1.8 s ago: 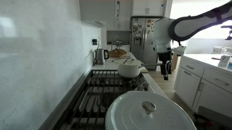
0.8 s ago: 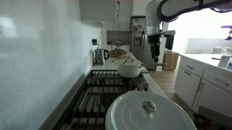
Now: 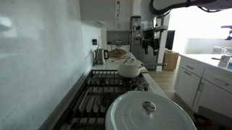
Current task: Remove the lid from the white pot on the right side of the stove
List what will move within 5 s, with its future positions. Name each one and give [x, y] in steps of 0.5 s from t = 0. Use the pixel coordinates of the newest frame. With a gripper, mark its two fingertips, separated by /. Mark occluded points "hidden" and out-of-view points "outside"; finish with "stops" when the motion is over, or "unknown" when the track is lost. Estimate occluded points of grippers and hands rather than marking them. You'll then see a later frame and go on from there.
gripper: [146, 54]/[154, 55] [145, 55]/[153, 56] [139, 55]/[147, 56] [134, 55]/[143, 55] [131, 55]/[140, 56] [127, 57]/[136, 58] [126, 58]/[135, 59] [127, 59]/[136, 59] [129, 61]/[135, 61] [131, 62]/[132, 62] [130, 63]/[131, 63]

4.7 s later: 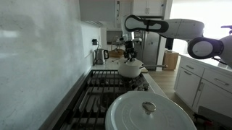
cream saucepan lid with metal handle: [130, 63] [130, 62] [131, 61] [132, 60] [132, 59] [132, 60] [131, 63] [130, 66] [129, 71] [128, 77] [128, 79]
gripper: [131, 62]/[131, 62] [131, 62]/[131, 62] [131, 61]/[131, 61] [133, 61]/[133, 61] [134, 59]/[134, 59] [131, 60]/[131, 60] [129, 62]/[129, 62] [130, 66]/[131, 66] [131, 73]/[131, 73] [130, 76]/[130, 76] [130, 78]/[130, 78]

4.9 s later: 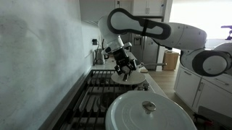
cream saucepan lid with metal handle: [128, 78] [127, 82] [124, 86] [122, 88] [120, 89] stops
gripper: [130, 78]/[130, 78] [129, 82]/[129, 82] [126, 86]/[126, 86] [124, 88]/[124, 88] [122, 89]/[122, 89] [120, 89]/[120, 89] [119, 88]/[121, 88] [115, 83]/[123, 83] [114, 58]/[126, 59] [128, 32]/[138, 34] [134, 28]/[144, 29]

